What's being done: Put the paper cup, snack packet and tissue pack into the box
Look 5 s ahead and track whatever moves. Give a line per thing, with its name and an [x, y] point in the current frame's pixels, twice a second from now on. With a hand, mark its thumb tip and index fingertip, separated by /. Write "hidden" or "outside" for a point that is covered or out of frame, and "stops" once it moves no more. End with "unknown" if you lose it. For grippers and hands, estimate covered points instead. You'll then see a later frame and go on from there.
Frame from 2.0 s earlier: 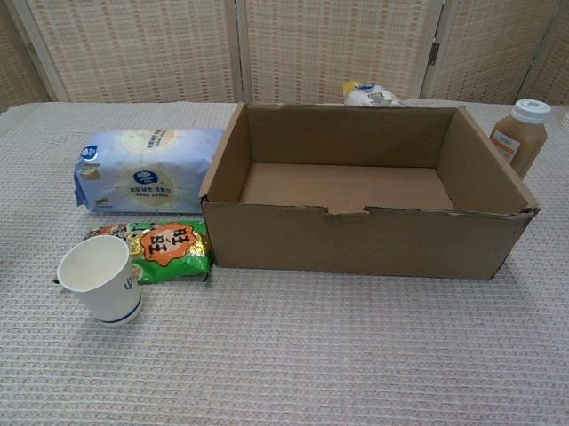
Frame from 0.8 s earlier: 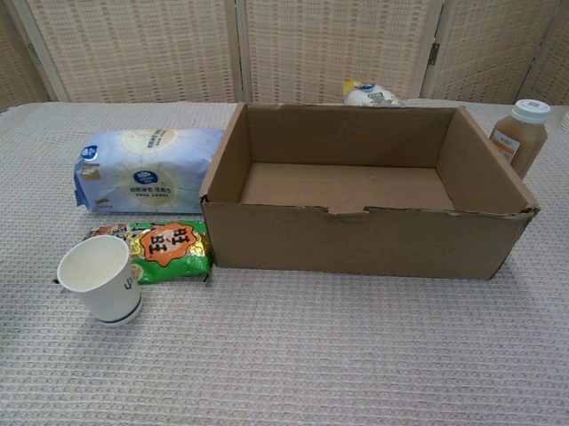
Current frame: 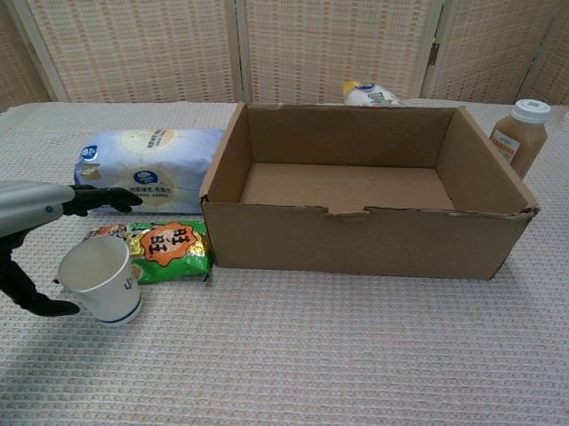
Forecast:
white paper cup: [101, 280] [101, 280] [96, 282] [81, 231] [107, 108] [238, 73] [313, 106] [349, 179] [325, 172] [337, 176] [345, 179]
left robot hand: [78, 310]/[141, 201] [81, 314]/[142, 212] [83, 308]/[125, 240] [72, 252]/[107, 197] [98, 124]/[137, 69] [227, 86]/[265, 29] [268, 100]/[303, 31] [156, 124]/[228, 26] [37, 218]/[99, 122] [63, 266]/[113, 189] [92, 279]/[139, 201]

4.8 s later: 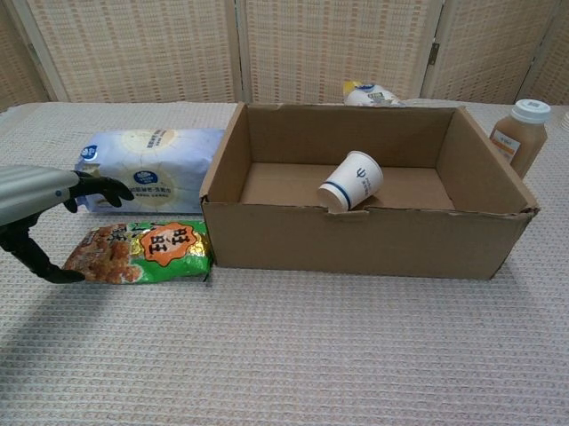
white paper cup: [351, 181] [338, 177] [331, 174] [339, 177] [347, 180] [337, 176] [334, 175] [343, 178] [299, 165] [280, 161] [279, 162]
green and orange snack packet: [137, 253] [137, 253] [136, 253] [128, 250] [101, 196] [158, 79] [279, 51] [343, 150] [324, 209] [322, 214] [322, 214]
left robot hand: [84, 278]/[132, 198] [102, 281]/[146, 205] [118, 279]/[151, 215] [123, 263]/[136, 224] [97, 204]/[103, 170] [155, 85]/[158, 58] [276, 58]/[275, 28] [342, 107]/[355, 33] [244, 94]/[284, 3] [174, 135]/[215, 63] [152, 175]/[187, 116]

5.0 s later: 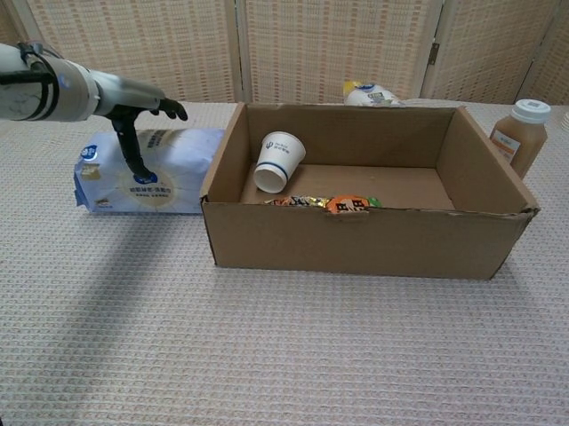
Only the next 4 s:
light blue tissue pack: [150, 171] [150, 171] [148, 162] [157, 54] [277, 31] [354, 78] [354, 125] [342, 160] [342, 160]
left robot hand: [151, 178]/[186, 119] [139, 191]/[172, 133] [148, 169]/[167, 122] [154, 61]/[176, 20] [264, 31]/[281, 0] [338, 73]/[369, 0] [228, 42]/[268, 0] [105, 0]/[151, 0] outside

